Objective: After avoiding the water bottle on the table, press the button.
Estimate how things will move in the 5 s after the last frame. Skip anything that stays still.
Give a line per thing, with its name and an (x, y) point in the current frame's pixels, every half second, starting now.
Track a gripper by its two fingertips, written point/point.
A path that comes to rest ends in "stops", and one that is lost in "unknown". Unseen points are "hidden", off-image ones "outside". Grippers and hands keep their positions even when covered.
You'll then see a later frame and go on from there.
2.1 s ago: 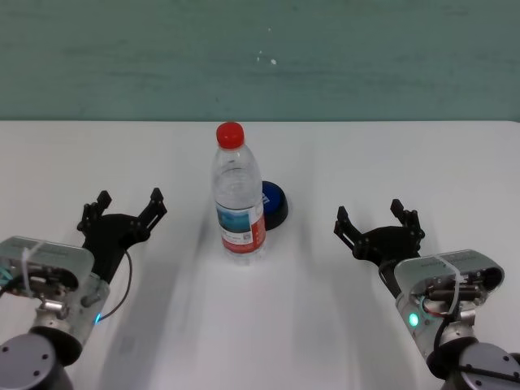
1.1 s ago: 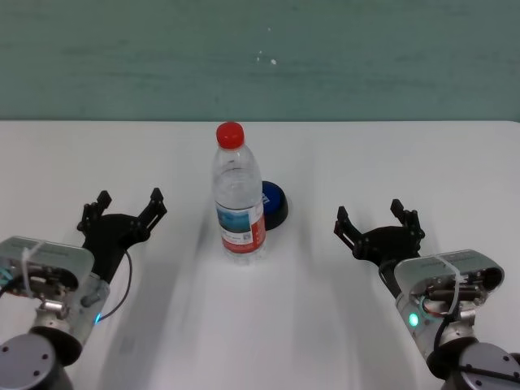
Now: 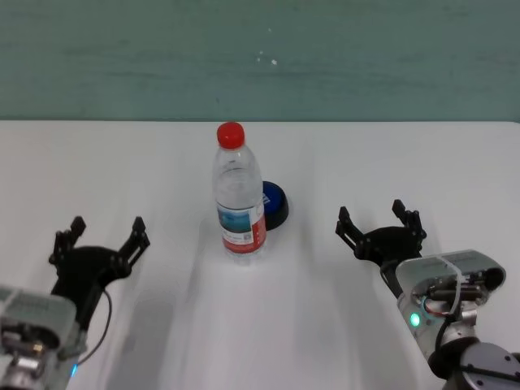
robot's left gripper: (69, 212)/(128, 222) (88, 235)/(146, 253) (104, 245)/(159, 269) (110, 240)/(163, 269) (117, 237)/(167, 267) (130, 222)/(178, 253) (151, 211)/(197, 242) (166, 209)/(210, 241) (168, 207)/(212, 238) (168, 206)/(212, 238) (164, 211)/(208, 245)

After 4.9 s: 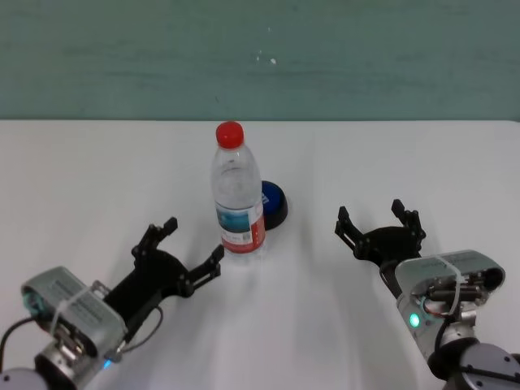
robot's left gripper: (165, 210)/(210, 243) (152, 217)/(199, 252) (137, 223)/(185, 259) (111, 223)/(161, 259) (75, 216)/(126, 250) (47, 199)/(98, 230) (52, 178)/(101, 206) (76, 157)/(121, 185) (111, 144)/(152, 172) (142, 138)/(182, 167) (162, 142)/(200, 172)

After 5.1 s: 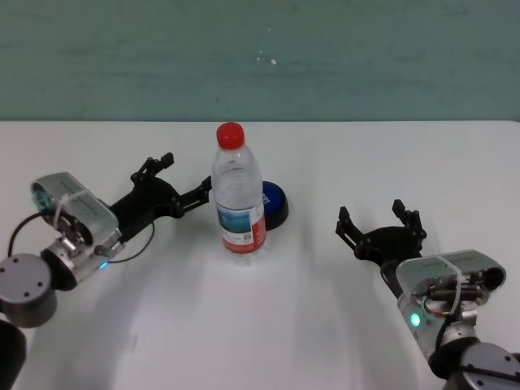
robot's left gripper: (164, 143)/(202, 173) (166, 146)/(204, 175) (166, 147)/(203, 177) (168, 141)/(205, 171) (169, 136)/(207, 166) (169, 135)/(206, 165) (153, 134)/(193, 164) (120, 135)/(165, 164) (101, 146)/(150, 176) (102, 166)/(153, 198) (112, 182)/(165, 213)

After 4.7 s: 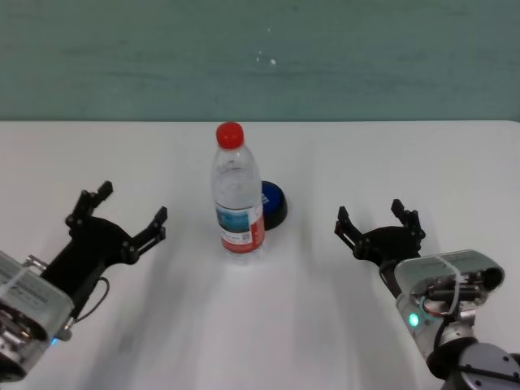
robot's left gripper: (107, 174)/(158, 205) (113, 188)/(166, 218) (111, 198)/(164, 226) (107, 202)/(160, 228) (105, 202)/(158, 225) (106, 207)/(159, 229) (104, 208)/(157, 231) (105, 208)/(158, 231) (105, 208)/(158, 231) (107, 204)/(160, 227) (113, 199)/(166, 223)

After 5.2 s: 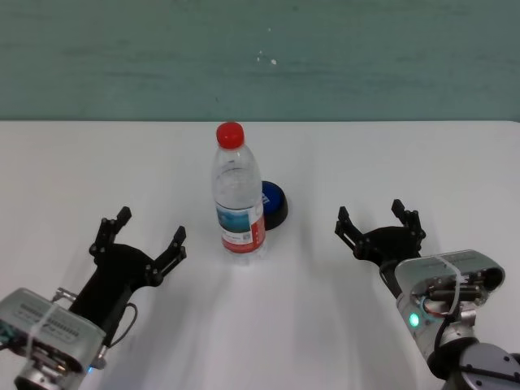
robot's left gripper: (116, 199)/(169, 224) (120, 205)/(172, 231) (118, 209)/(170, 235) stops
robot's right gripper: (343, 201)/(394, 195) (343, 201)/(394, 195) (343, 201)/(394, 195) (349, 196)/(401, 190) (352, 189)/(405, 179) (337, 197)/(386, 181) (317, 213)/(362, 191) (303, 223)/(345, 197) (303, 223)/(345, 199) (311, 226)/(354, 202) (328, 228)/(372, 203)

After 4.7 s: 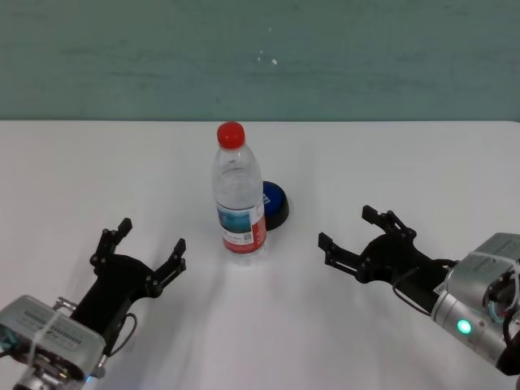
robot's right gripper: (318, 228)/(360, 203) (334, 228)/(378, 203) (339, 225)/(384, 201) (346, 215)/(390, 191) (356, 188)/(400, 163) (347, 172)/(389, 149) (336, 166)/(376, 144) (323, 160)/(360, 139) (306, 156)/(342, 137) (292, 158)/(326, 138) (283, 160)/(317, 141)

